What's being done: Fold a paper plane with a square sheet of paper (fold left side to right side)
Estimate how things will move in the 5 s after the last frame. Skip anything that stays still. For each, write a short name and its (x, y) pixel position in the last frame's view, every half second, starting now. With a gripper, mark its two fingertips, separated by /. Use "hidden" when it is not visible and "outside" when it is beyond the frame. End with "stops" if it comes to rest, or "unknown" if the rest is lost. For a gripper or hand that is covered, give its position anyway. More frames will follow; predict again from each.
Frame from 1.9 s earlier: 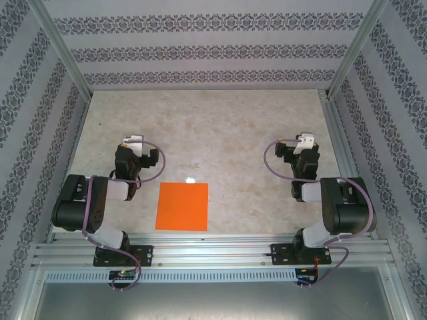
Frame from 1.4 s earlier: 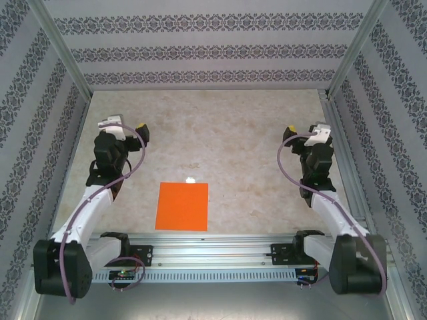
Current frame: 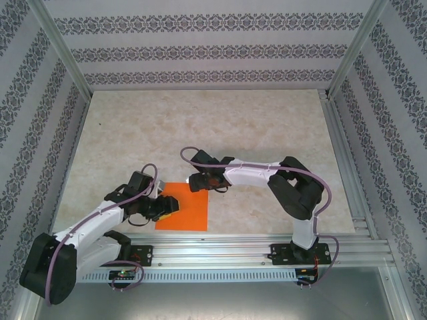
orange paper sheet: (182, 207) (180, 208) (177, 210) (181, 207) (191, 197) (207, 177) (216, 158) (216, 154) (216, 157) (206, 174) (205, 175)
robot's left gripper: (171, 214)/(179, 210) (171, 216)/(180, 211) (172, 215)/(180, 211) (175, 212)/(183, 208) (174, 189)/(185, 186) (167, 163)/(180, 159) (181, 146)/(188, 148) (193, 152)/(194, 155) (196, 150)/(196, 150) (192, 171)/(192, 171) (193, 170)/(193, 170)
robot's right gripper: (195, 186)/(212, 184) (190, 193)/(207, 189) (186, 197)/(202, 194) (186, 194)/(195, 193) (200, 184)/(203, 184) (228, 155)/(230, 155) (241, 142)/(242, 142) (239, 140)/(240, 140) (252, 132)/(261, 133) (252, 151)/(265, 161) (216, 142)/(226, 154)

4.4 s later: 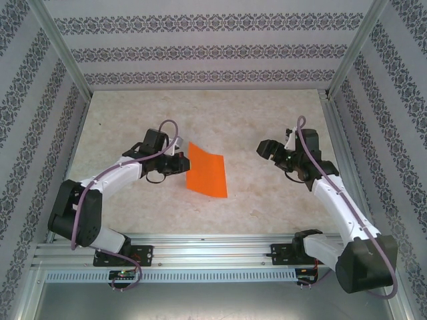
robot's left gripper: (191, 168)/(191, 168) (193, 170)/(193, 170) (192, 171)/(192, 171) (193, 172)/(193, 172) (193, 172)/(193, 172) (193, 172)/(193, 172) (176, 159)/(189, 159) (174, 175)/(186, 173) (175, 174)/(188, 170) (178, 176)/(191, 173) (188, 177)/(202, 175)
robot's right gripper: (258, 148)/(271, 156) (221, 144)/(231, 156) (195, 139)/(203, 149) (194, 148)/(199, 154) (194, 149)/(200, 154) (196, 150)/(198, 152) (200, 151)/(200, 152) (205, 154)/(205, 154) (207, 155)/(207, 155) (211, 156)/(211, 156) (215, 158)/(215, 158)

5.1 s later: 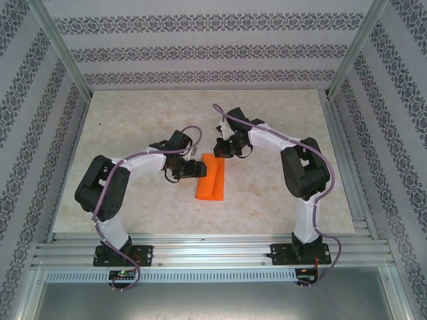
robot's left gripper: (189, 177)/(204, 175) (191, 178)/(206, 177) (193, 179)/(208, 178) (200, 182)/(215, 183) (200, 181)/(216, 181) (196, 172)/(209, 171) (199, 177)/(210, 176) (201, 180)/(209, 179) stops
robot's right gripper: (215, 157)/(215, 157) (216, 158)/(216, 158) (217, 158)/(217, 158) (218, 158)/(218, 158) (219, 158)/(219, 158) (220, 159)/(220, 159) (220, 159)/(220, 159) (219, 158)/(223, 158) (230, 153)/(236, 154) (232, 160)/(238, 162) (232, 160)/(238, 162)

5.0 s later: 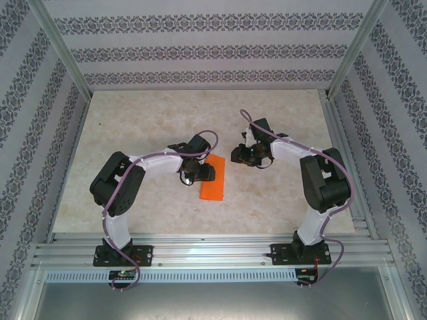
robot's left gripper: (202, 180)/(211, 179) (202, 180)/(211, 179) (202, 180)/(211, 179) (202, 180)/(211, 179) (202, 180)/(212, 179) (201, 164)/(208, 163) (211, 171)/(214, 170) (207, 174)/(210, 174) (204, 179)/(207, 179) stops
robot's right gripper: (232, 160)/(238, 162) (230, 161)/(236, 163) (222, 166)/(222, 166) (219, 173)/(220, 173) (219, 175)/(220, 175) (220, 175)/(220, 175) (220, 175)/(220, 175) (220, 175)/(220, 175) (220, 175)/(220, 175) (215, 166)/(215, 166) (210, 162)/(210, 162)

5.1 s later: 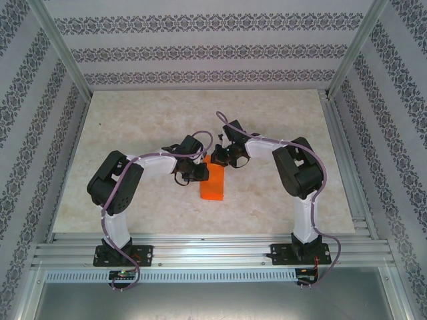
robot's left gripper: (205, 179)/(207, 179) (205, 179)/(208, 179) (204, 183)/(207, 184) (202, 196)/(205, 196) (203, 173)/(204, 172) (208, 182)/(209, 181) (208, 183)/(209, 183) (208, 183)/(209, 183) (208, 184)/(209, 183) (208, 183)/(209, 183) (203, 175)/(205, 174)
robot's right gripper: (211, 163)/(211, 163) (212, 164)/(212, 164) (211, 164)/(211, 164) (210, 164)/(210, 164) (210, 164)/(210, 164) (210, 165)/(210, 165) (213, 160)/(214, 160) (217, 186)/(217, 186) (218, 192)/(218, 192) stops

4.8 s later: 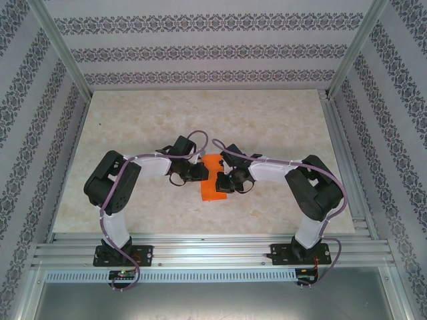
robot's left gripper: (206, 179)/(208, 178) (204, 171)/(206, 171) (203, 162)/(205, 162) (201, 151)/(202, 150) (205, 164)/(206, 163) (212, 167)/(212, 167) (211, 164)/(212, 163) (211, 161)/(212, 161) (211, 155)/(212, 155) (209, 147)/(210, 147) (183, 129)/(184, 128)

